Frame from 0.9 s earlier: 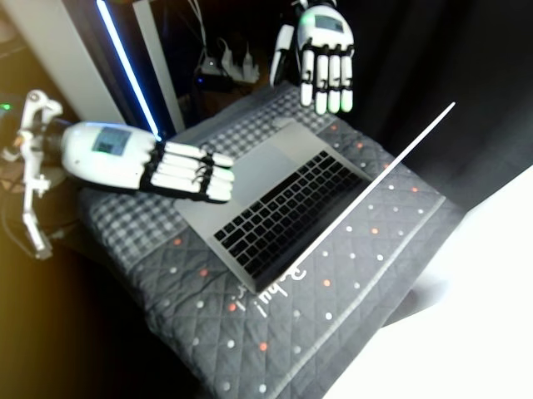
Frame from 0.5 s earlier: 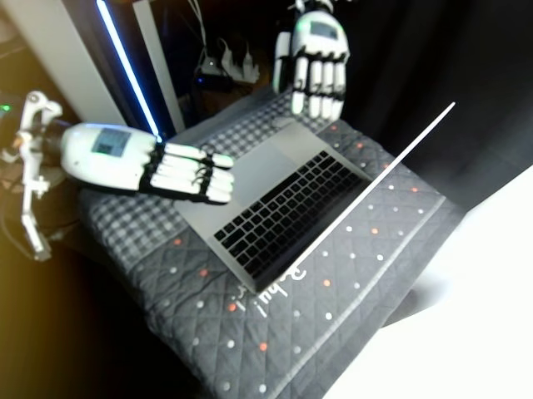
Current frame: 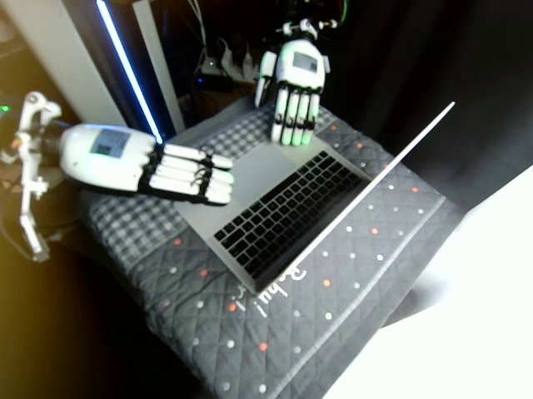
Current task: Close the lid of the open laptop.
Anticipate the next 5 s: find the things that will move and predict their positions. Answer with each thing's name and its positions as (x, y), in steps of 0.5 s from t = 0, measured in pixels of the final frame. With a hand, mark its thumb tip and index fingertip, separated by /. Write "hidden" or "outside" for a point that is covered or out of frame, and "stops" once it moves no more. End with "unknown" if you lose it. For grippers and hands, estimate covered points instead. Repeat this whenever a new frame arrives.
silver laptop: (285, 203) (285, 203) (285, 203) (285, 203) (286, 196) (287, 189) (278, 181) (269, 183) (271, 195) (273, 200) (273, 201)
left white robot hand: (173, 156)/(232, 164) (182, 150)/(245, 154) (221, 129)/(298, 121) (272, 86)/(384, 69) (266, 105)/(353, 106) (261, 123)/(323, 143) (240, 127)/(282, 150) (213, 133)/(255, 151) (198, 158)/(225, 175) (189, 165)/(215, 183) (187, 155)/(230, 162)
right white robot hand: (257, 106)/(275, 141) (257, 106)/(277, 142) (257, 106)/(278, 144) (257, 107)/(277, 145) (257, 108)/(277, 146) (257, 109)/(277, 146) (257, 108)/(277, 145) (265, 97)/(284, 126) (295, 74)/(304, 78) (308, 68)/(315, 73) (313, 65)/(336, 63)

